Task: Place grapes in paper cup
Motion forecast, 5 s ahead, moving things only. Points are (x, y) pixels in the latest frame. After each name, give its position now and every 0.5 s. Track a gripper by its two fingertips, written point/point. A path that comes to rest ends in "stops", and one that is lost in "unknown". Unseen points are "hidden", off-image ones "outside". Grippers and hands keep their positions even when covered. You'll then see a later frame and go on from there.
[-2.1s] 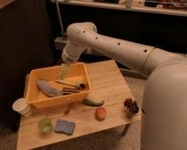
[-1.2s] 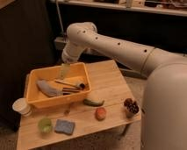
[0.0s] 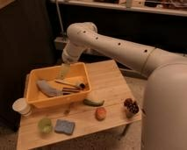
robot's right gripper: (60, 77)/(64, 59) (71, 78)/(77, 60) (92, 87)/(99, 69) (111, 97)/(121, 80) (126, 110)/(139, 96) (123, 109)/(135, 96) (118, 106)/(131, 95) (122, 105)/(135, 93) (121, 108)/(133, 96) (120, 105)/(131, 93) (121, 105)/(132, 94)

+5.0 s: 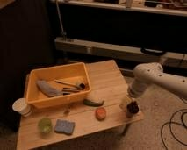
dark red grape bunch: (131, 106) (131, 107) (131, 110) (131, 109) (129, 100) (127, 90) (113, 77) (91, 69) (65, 68) (40, 67) (27, 70)
robot's right gripper: (121, 105)/(132, 94) (121, 108)/(132, 97) (123, 108)/(128, 103) (126, 106)/(127, 105) (124, 96)/(125, 96) (123, 85)/(124, 84) (109, 70)/(109, 69) (87, 64)/(87, 63) (62, 60)/(63, 59) (36, 60)/(36, 59) (23, 63)/(23, 62)

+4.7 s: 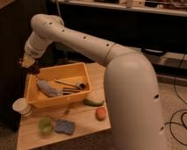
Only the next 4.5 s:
dark red grape bunch: (30, 67) (25, 72) (20, 76) (16, 83) (13, 92) (10, 99) (10, 102) (12, 102) (13, 102) (13, 102)
robot's right gripper: (24, 63)/(24, 62) (23, 63)/(23, 62) (16, 70)/(16, 69) (10, 84)/(10, 83) (4, 91)/(3, 90) (2, 98)/(1, 97) (2, 101)/(2, 100) (2, 101)/(1, 99) (5, 107)/(0, 94) (9, 106)/(4, 89)

